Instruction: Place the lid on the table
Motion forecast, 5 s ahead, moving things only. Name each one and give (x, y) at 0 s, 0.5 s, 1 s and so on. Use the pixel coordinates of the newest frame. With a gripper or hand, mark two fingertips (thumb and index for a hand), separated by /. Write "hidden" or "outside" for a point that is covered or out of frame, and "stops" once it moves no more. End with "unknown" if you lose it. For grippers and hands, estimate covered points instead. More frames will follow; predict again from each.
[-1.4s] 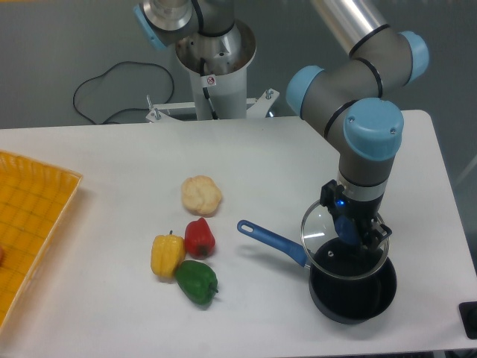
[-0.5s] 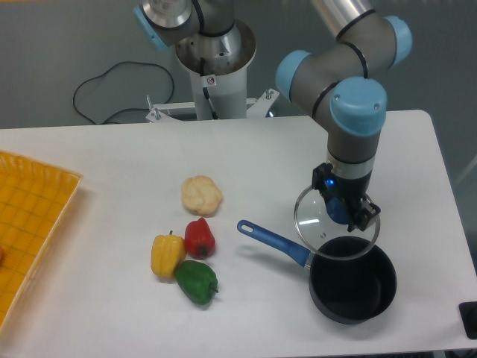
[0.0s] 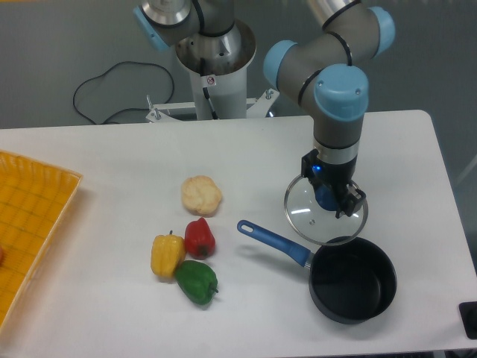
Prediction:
glass lid with blue knob: (326, 208) (330, 199) (335, 189) (345, 181) (354, 177) (358, 173) (355, 167) (349, 167) (345, 170) (342, 174) (346, 184)
gripper: (339, 215)/(321, 198) (334, 202)/(317, 186) (340, 193)/(324, 177) (356, 188)/(339, 173) (366, 183)/(349, 169) (373, 180)/(355, 166) (367, 172)/(349, 158) (362, 172)/(345, 158) (357, 174)/(340, 161) (353, 180)/(337, 167) (358, 187)/(342, 174)

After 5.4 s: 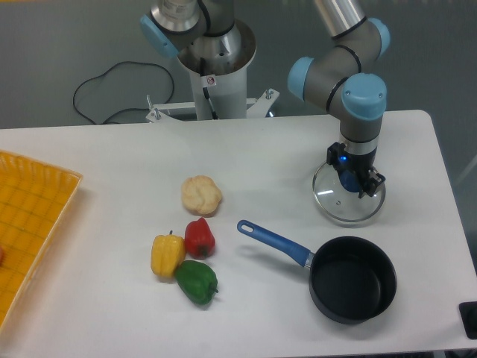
glass lid with blue knob: (349, 190) (350, 195) (353, 200) (354, 201) (355, 203) (354, 203) (353, 202) (353, 201) (351, 199) (347, 196) (346, 194)
black saucepan with blue handle: (346, 277) (346, 277) (346, 277) (346, 277) (346, 277) (333, 291) (310, 312) (288, 333) (276, 325) (222, 291) (139, 250)
human hand: outside outside outside outside (277, 252)/(268, 243) outside outside outside outside outside (152, 339)/(128, 349)
gripper: (361, 195)/(345, 182) (362, 198)/(346, 186) (364, 203)/(349, 191) (366, 206)/(350, 194) (367, 207)/(351, 195) (369, 208)/(348, 192) (371, 209)/(346, 190) (370, 209)/(344, 189) (364, 202)/(338, 182) (357, 194)/(331, 174) (355, 188)/(327, 168)

